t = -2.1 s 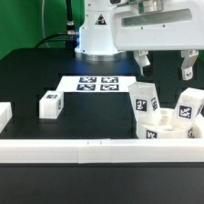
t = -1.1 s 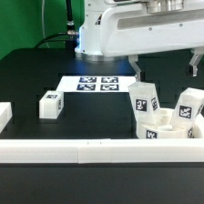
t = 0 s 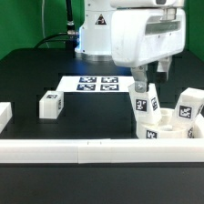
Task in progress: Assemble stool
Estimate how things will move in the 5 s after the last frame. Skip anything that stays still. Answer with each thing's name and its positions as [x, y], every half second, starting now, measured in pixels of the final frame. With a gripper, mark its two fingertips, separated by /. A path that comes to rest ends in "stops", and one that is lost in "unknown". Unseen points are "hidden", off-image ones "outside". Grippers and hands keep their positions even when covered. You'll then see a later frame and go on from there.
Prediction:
round white stool seat: [165, 127] [165, 127] [163, 127] [164, 127] [165, 126] [164, 125] [163, 123] [162, 121] [161, 120] stops
white stool leg: [145, 105] [145, 105] [144, 105] [149, 105] [153, 105] [156, 105] [161, 105] [168, 105] [171, 105] [176, 104] [176, 104]
white stool leg: [188, 109] [188, 109] [186, 110] [188, 109] [189, 107] [189, 103] [187, 100] [184, 96] [179, 92] [170, 90] [170, 90]
gripper: [144, 90]/[161, 82] [137, 96]/[154, 88] [139, 96]/[148, 91] [141, 95]/[157, 92] [145, 94]/[165, 94] [146, 94]/[166, 95] [155, 93]/[169, 96] [167, 92]/[175, 97] [173, 92]/[171, 97] [184, 90]/[173, 95] [185, 74]/[181, 77]

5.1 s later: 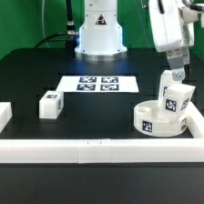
white stool leg: [176, 104] [176, 104] [176, 104] [176, 104] [176, 104] [176, 104] [176, 104] [176, 104] [174, 105] [171, 105] [168, 105]
white stool leg: [170, 90] [170, 90] [170, 90] [170, 90] [170, 90] [170, 90] [170, 90] [170, 90] [172, 91] [174, 91] [176, 92]
gripper: [184, 76]/[182, 79] [177, 79]/[201, 79] [171, 81]/outside [174, 83]/outside [172, 86]/outside [166, 90]/[191, 84] [165, 91]/[191, 84] [162, 94]/[188, 86] [165, 93]/[181, 88] [165, 92]/[183, 90] [157, 90]/[177, 92]

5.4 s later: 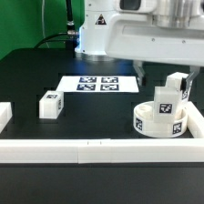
gripper: [148, 84]/[178, 87] [102, 70]/[141, 73] [94, 73]/[132, 75] [39, 87]/[76, 88] [29, 90]/[64, 91] [26, 91]/[60, 92] [25, 94]/[58, 94] [32, 96]/[64, 95] [30, 99]/[62, 100] [33, 104]/[64, 105] [40, 105]/[61, 106]

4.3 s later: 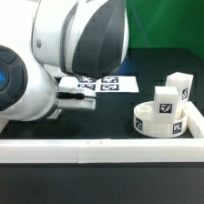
white stool leg: [52, 104] [52, 104] [55, 103] [73, 91] [92, 82] [115, 81] [138, 81] [144, 81] [146, 82] [147, 84] [149, 87]
gripper: [32, 102]/[63, 103] [36, 105]/[65, 107] [46, 103]/[62, 104] [78, 73]/[96, 76] [80, 78]/[98, 81] [103, 70]/[122, 72] [124, 71]/[144, 73] [137, 75]/[157, 75] [137, 73]/[156, 73] [136, 78]/[155, 79] [141, 78]/[160, 78]

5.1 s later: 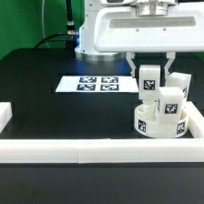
white stool leg: [149, 87] [146, 88] [144, 89] [145, 93] [145, 95] [143, 96] [143, 96] [143, 96] [143, 96] [147, 96] [145, 96]
gripper: [140, 78]/[160, 78] [138, 75]/[157, 75] [135, 80]/[154, 80] [135, 85]/[154, 85] [137, 87]/[155, 87] [128, 80]/[164, 80] [129, 73]/[166, 73] [124, 77]/[160, 77] [123, 81]/[158, 81] [138, 83]/[157, 83] [138, 83]/[156, 84]

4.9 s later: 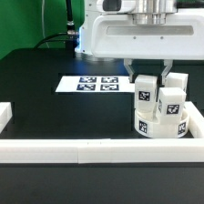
round white stool seat: [162, 121] [163, 123] [164, 125] stops
white stool leg: [171, 107] [164, 109] [158, 110] [155, 110] stops
white stool leg: [174, 92] [181, 96] [186, 100] [188, 103] stops
gripper: [138, 83]/[157, 84] [140, 82]/[154, 85] [146, 82]/[155, 85] [156, 82]/[153, 86] [158, 82]/[151, 87] [161, 69]/[155, 75] [158, 72]/[170, 76] [153, 70]/[178, 71] [147, 73]/[183, 70] [145, 74]/[181, 69] [145, 76]/[173, 70]

